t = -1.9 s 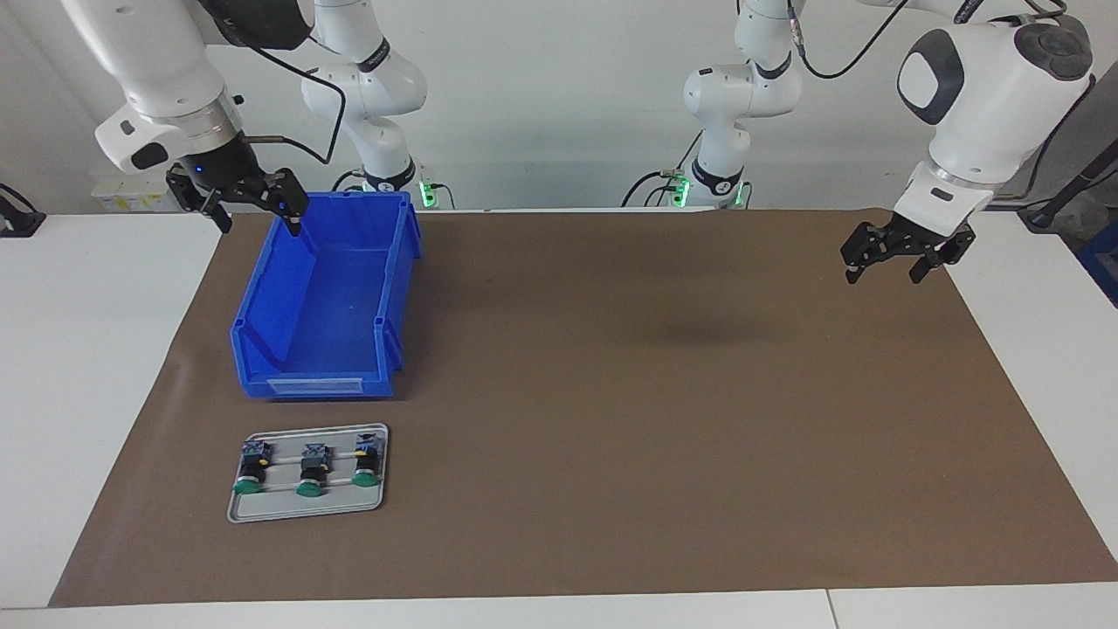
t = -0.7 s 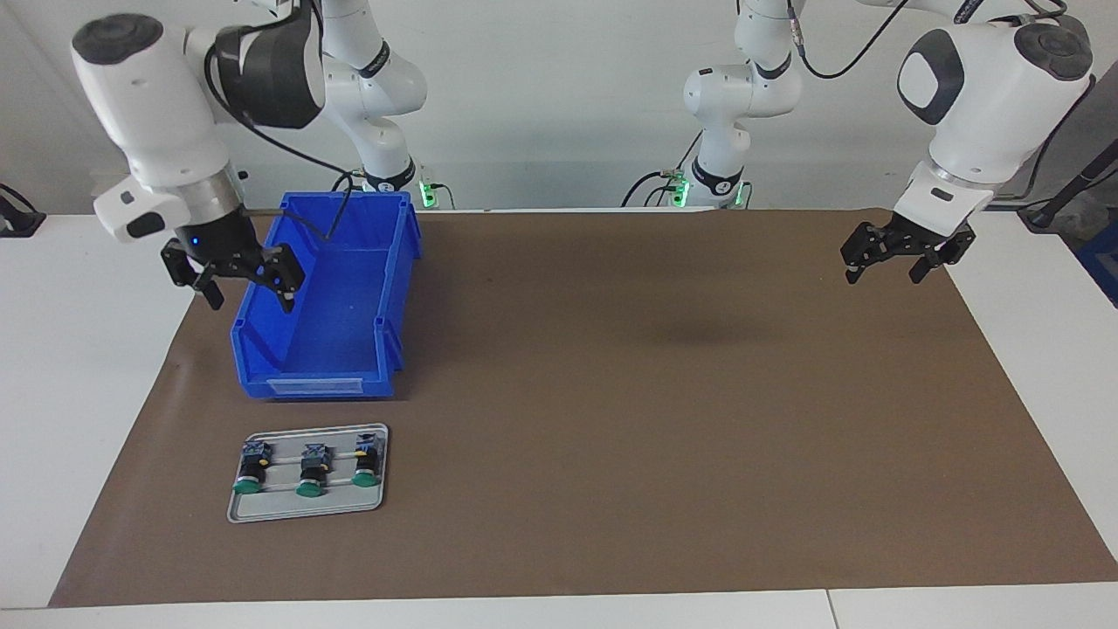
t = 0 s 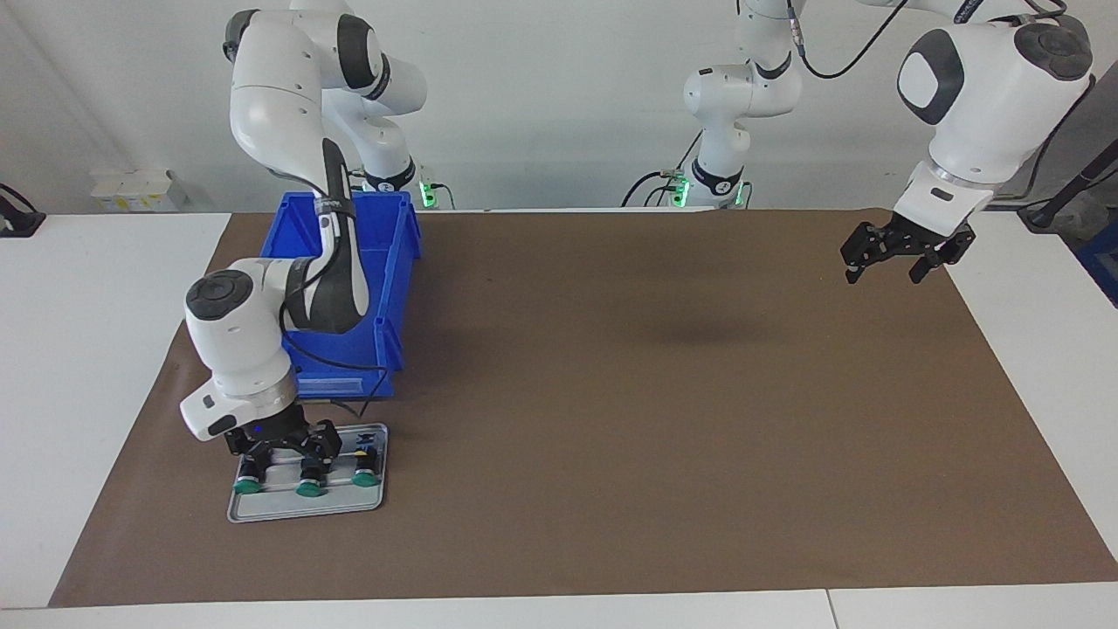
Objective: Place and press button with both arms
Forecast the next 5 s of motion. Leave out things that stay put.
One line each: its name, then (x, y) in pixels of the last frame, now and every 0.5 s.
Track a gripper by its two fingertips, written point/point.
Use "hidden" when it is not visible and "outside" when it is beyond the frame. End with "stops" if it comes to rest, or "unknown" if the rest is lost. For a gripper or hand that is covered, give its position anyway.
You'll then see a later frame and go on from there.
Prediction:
green push button: (313, 470) (313, 470) (306, 470) (296, 444) (373, 405) (522, 357) (582, 349) (620, 350) (647, 351) stops
robot's left gripper: (855, 278)/(915, 277) (855, 278)/(915, 277) (855, 278)/(915, 277) (855, 278)/(915, 277) (855, 278)/(915, 277) (855, 278)/(915, 277) (849, 278)/(909, 278) (837, 278)/(899, 282) (824, 274)/(886, 290) (790, 272)/(841, 305) (699, 299)/(731, 337)
robot's right gripper: (266, 466)/(323, 469) (283, 473)/(335, 475) (299, 475)/(323, 475) (280, 453)/(305, 458) (360, 396)/(373, 414) (519, 353)/(527, 372) (615, 350)/(622, 366) (639, 345)/(646, 360) (645, 346)/(652, 362) (635, 324)/(653, 356) (515, 318)/(542, 350)

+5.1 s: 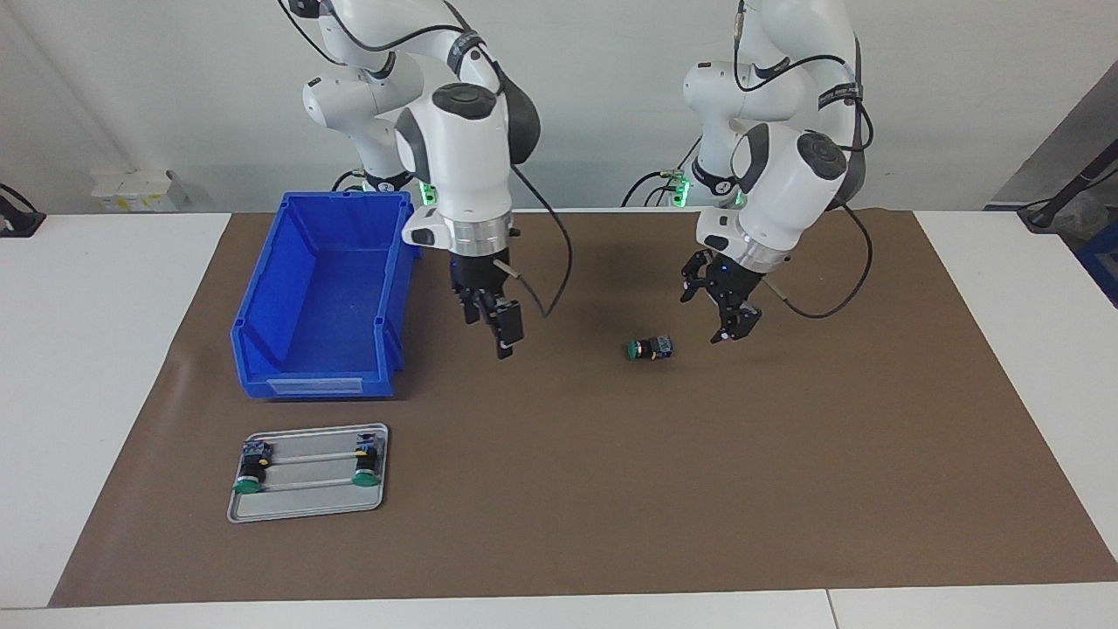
green push button: (650, 349) (650, 349) (650, 349) (650, 349) (650, 349) (651, 352) (656, 354) (668, 357) (689, 361) (703, 363) (706, 358)
robot's left gripper: (688, 303)/(717, 340) (653, 320)/(675, 357) (636, 335)/(655, 371) (633, 338)/(651, 374) (634, 340)/(650, 372) (638, 350)/(647, 367) (642, 354)/(648, 367) (661, 359)/(670, 373) (687, 366)/(697, 381) (697, 366)/(707, 380) (698, 363)/(707, 378)
robot's right gripper: (481, 323)/(510, 355) (315, 321)/(359, 347) (237, 272)/(292, 290) (208, 227)/(271, 236) (217, 237)/(283, 242) stops

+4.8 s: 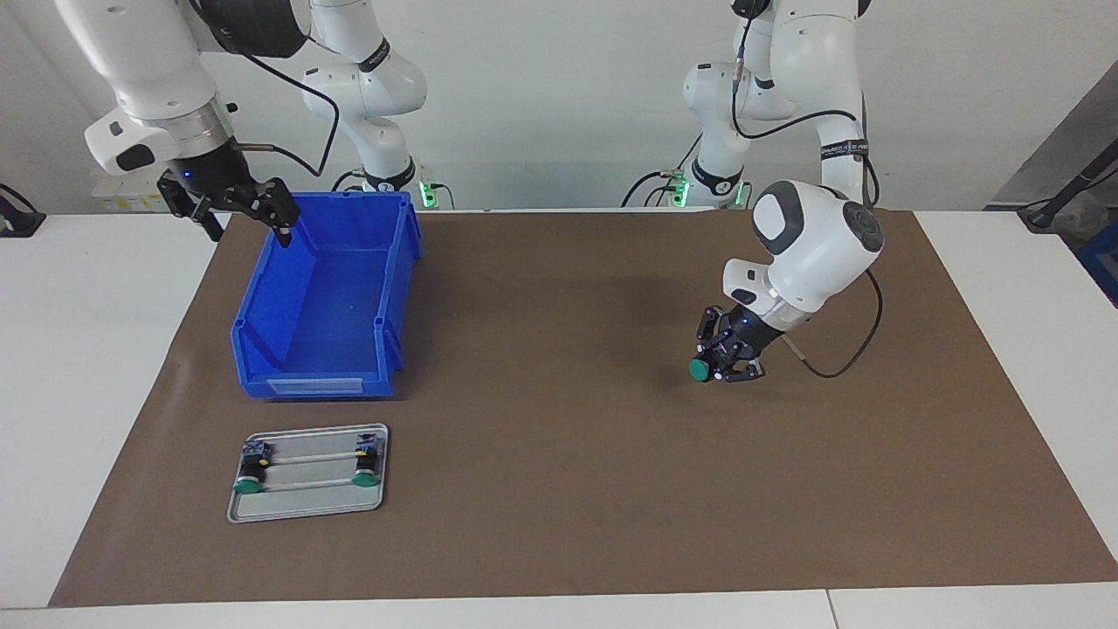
green push button: (707, 363) (705, 353) (702, 343) (699, 332) (696, 329) (704, 351) (704, 373) (710, 397) (700, 397) (669, 361) (644, 333)
robot's left gripper: (697, 365)/(707, 380) (704, 360)/(714, 375) (698, 344)/(708, 359) (686, 332)/(696, 346) (688, 323)/(698, 336) (695, 354)/(707, 366) (698, 374)/(712, 386) (705, 406)/(720, 418) (690, 398)/(705, 411) (661, 356)/(673, 369) (636, 330)/(645, 343)

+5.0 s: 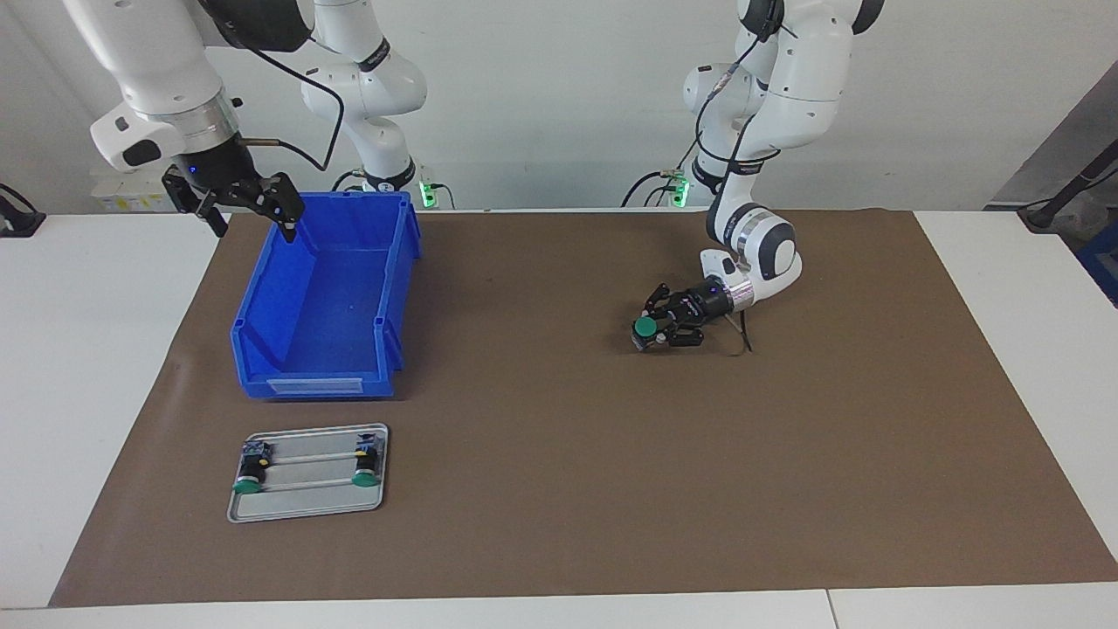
green push button: (643, 332) (631, 315) stops
robot's left gripper: (635, 329)/(644, 342) (622, 309)/(630, 322) (623, 299)/(631, 312) (623, 302)/(630, 315) (623, 303)/(629, 316) (622, 303)/(629, 316) (624, 302)/(631, 315) stops

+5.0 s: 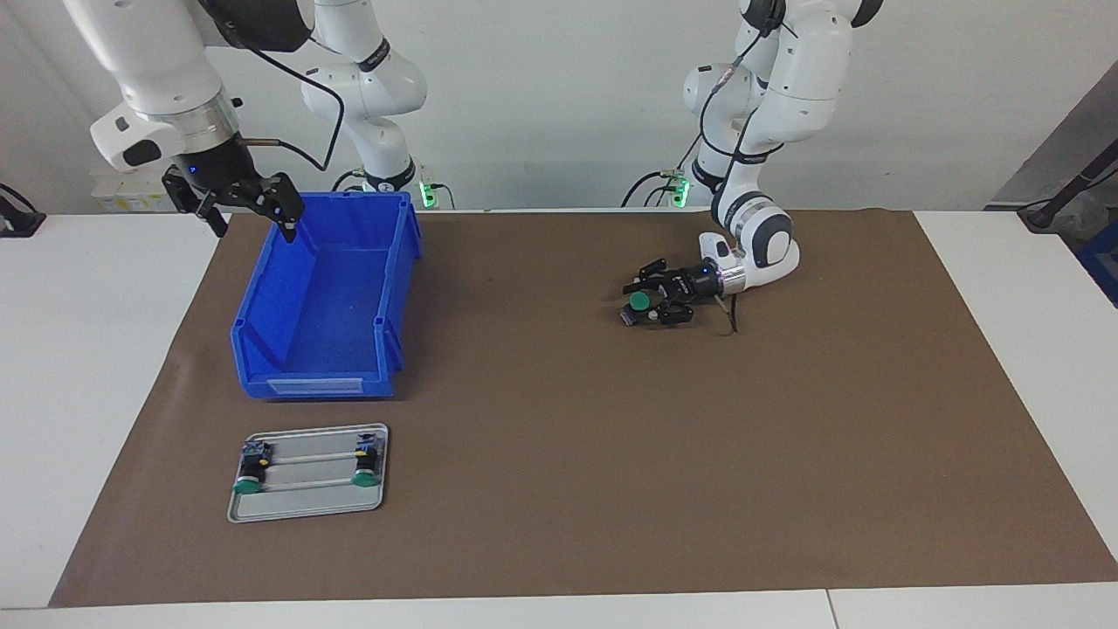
robot's left gripper: (625, 294)/(637, 317) (626, 289)/(643, 321) (624, 287)/(640, 320) (617, 283)/(632, 316) (617, 282)/(632, 316) (619, 282)/(635, 317) (620, 282)/(636, 317) (620, 280)/(636, 315) (620, 278)/(636, 313) (632, 273)/(650, 309) (655, 270)/(677, 310)

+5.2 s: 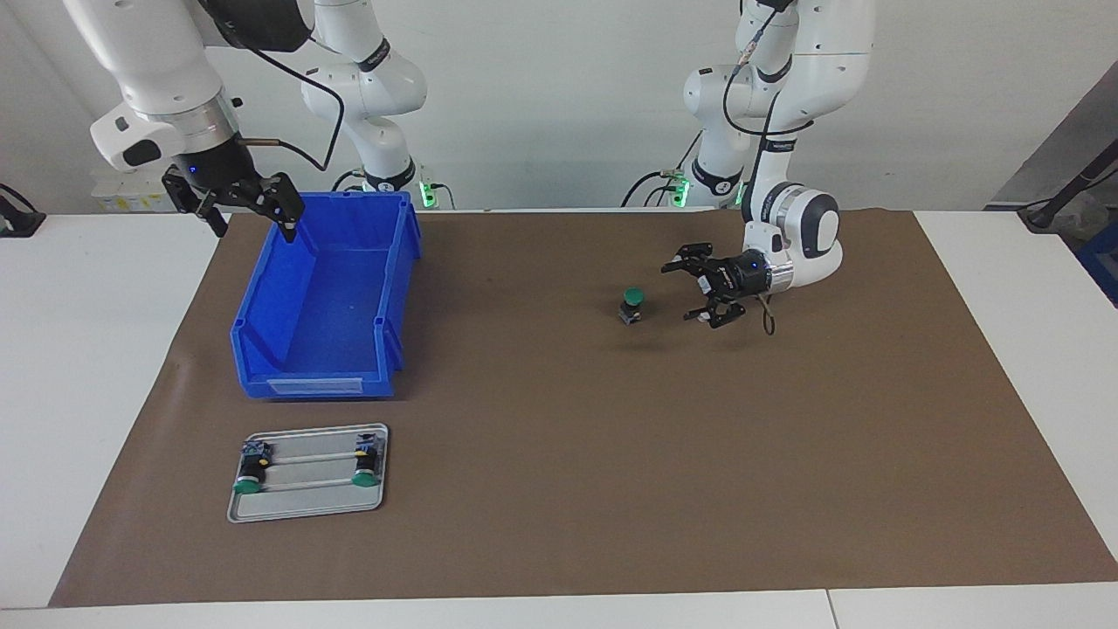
robot's left gripper: (666, 273)/(687, 316) (675, 299)/(704, 346) (641, 310)/(687, 340) (660, 314)/(711, 326) (720, 339)/(763, 350) (790, 353)/(834, 366) (882, 362)/(915, 374) (939, 350)/(938, 365) (991, 320)/(963, 346) (1024, 295)/(969, 331) (1038, 277)/(965, 317)

